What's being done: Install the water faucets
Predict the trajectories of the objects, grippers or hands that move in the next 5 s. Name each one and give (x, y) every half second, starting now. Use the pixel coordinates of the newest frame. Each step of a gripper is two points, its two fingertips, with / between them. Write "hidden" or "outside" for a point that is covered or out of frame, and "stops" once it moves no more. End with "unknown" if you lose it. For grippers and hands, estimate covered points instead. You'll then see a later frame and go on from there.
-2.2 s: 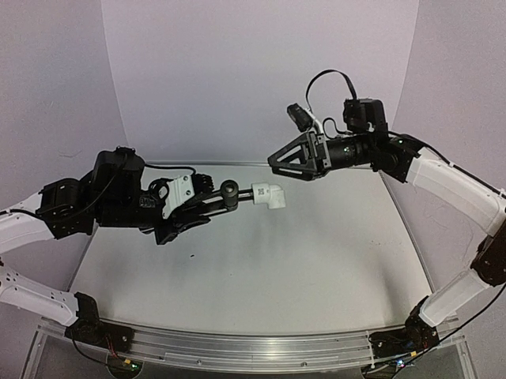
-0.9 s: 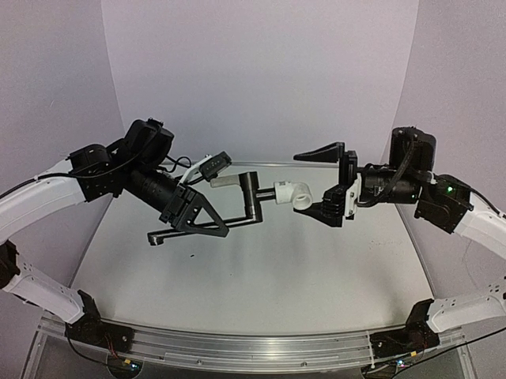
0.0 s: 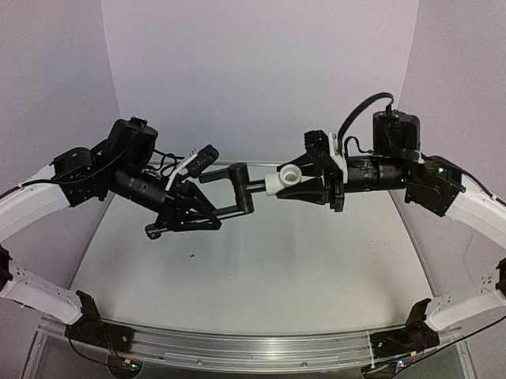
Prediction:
dark metal faucet: (217, 201) (206, 208) (216, 214) (212, 202) (222, 210) (217, 207) (205, 200) (203, 197) (205, 201) (211, 215) (216, 205)
white plastic elbow fitting: (283, 179) (271, 192) (281, 200) (272, 176) (290, 191) (284, 188) (271, 186) (269, 188) (274, 195) (280, 215) (285, 193)
left gripper: (221, 226)/(219, 216) (212, 227)/(209, 215) (221, 234)/(219, 222) (218, 225)/(217, 218) (226, 237)/(227, 232) (221, 233)/(221, 226) (211, 223)/(208, 211) (209, 211)/(207, 200) (210, 211)/(209, 201) (216, 231)/(214, 220) (222, 226)/(221, 218)
right gripper: (277, 196)/(277, 169) (262, 194)/(267, 185) (268, 170)/(273, 150) (303, 201)/(305, 136) (291, 210)/(289, 163) (279, 202)/(280, 175) (266, 196)/(270, 179) (262, 187)/(267, 191) (263, 174)/(269, 188) (266, 145)/(270, 156) (289, 179)/(292, 147)

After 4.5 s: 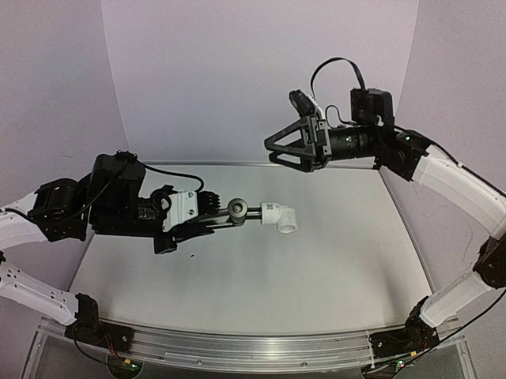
dark metal faucet: (210, 216) (216, 206) (221, 199) (225, 204) (217, 201) (208, 206) (208, 212) (213, 210) (218, 202) (224, 209) (224, 205)
white plastic elbow fitting: (280, 216) (284, 195) (289, 181) (295, 187) (284, 181) (275, 189) (275, 202) (276, 196) (279, 179) (292, 190) (292, 186)
left gripper: (215, 231)/(213, 220) (222, 227)/(221, 218) (227, 225)/(227, 219) (229, 232)/(229, 225) (221, 227)/(219, 217) (214, 225)/(212, 213) (213, 224)/(211, 213) (218, 228)/(216, 218) (225, 225)/(223, 218) (227, 237)/(229, 230) (227, 233)/(228, 227)
right gripper: (264, 143)/(269, 157) (287, 177)/(290, 148) (302, 202)/(303, 145) (289, 204)/(286, 166) (277, 199)/(277, 170) (269, 203)/(273, 183) (269, 204)/(272, 195) (281, 185)/(283, 152) (294, 193)/(294, 133) (284, 206)/(281, 162) (281, 205)/(280, 169)

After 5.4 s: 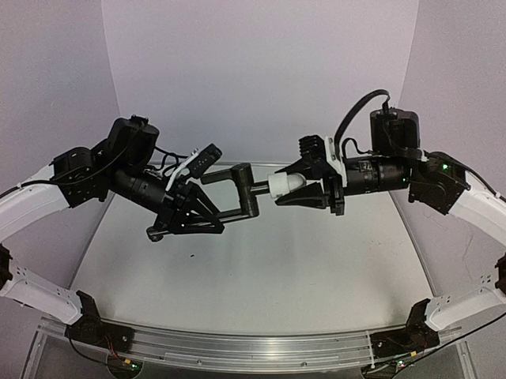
dark metal faucet: (221, 201) (210, 202) (215, 200) (214, 207) (217, 219) (221, 220) (219, 217) (219, 206) (222, 212) (217, 209) (220, 216)
white plastic elbow fitting: (287, 184) (275, 189) (275, 182) (272, 188) (281, 202) (285, 206) (282, 202) (281, 187) (286, 197) (267, 195) (258, 203)
left gripper: (224, 230)/(221, 217) (216, 224)/(213, 210) (218, 218)/(216, 208) (218, 225)/(216, 215) (219, 236)/(219, 225) (224, 238)/(224, 227) (221, 235)/(221, 222) (221, 223)/(220, 211) (229, 229)/(227, 218) (225, 222)/(222, 213) (228, 224)/(224, 217)
right gripper: (275, 202)/(274, 174) (261, 201)/(269, 182) (265, 186)/(270, 172) (284, 185)/(287, 146) (299, 227)/(290, 172) (285, 227)/(276, 192) (278, 216)/(274, 189) (273, 199)/(272, 174) (283, 220)/(281, 185) (290, 225)/(292, 166) (294, 219)/(303, 159)

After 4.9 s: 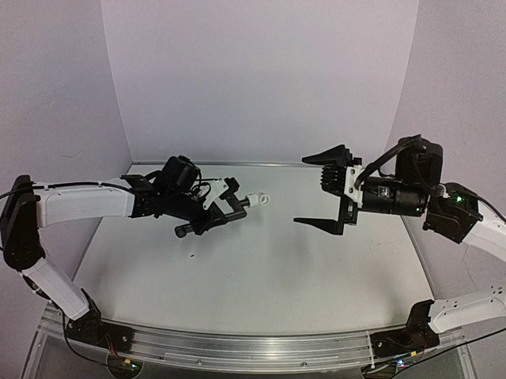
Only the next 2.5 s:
dark metal faucet: (220, 214) (223, 223) (225, 230) (227, 235) stops
white plastic elbow fitting: (258, 200) (258, 213) (260, 218) stops
left gripper: (227, 222)/(223, 215) (230, 231)/(225, 224) (230, 237)/(225, 230) (233, 239)/(223, 235) (222, 197)/(212, 196) (177, 156)/(173, 153)
right gripper: (293, 220)/(302, 159) (296, 217)/(305, 157) (296, 217)/(306, 158) (292, 213)/(304, 157) (290, 169)/(299, 139) (325, 141)/(328, 138)

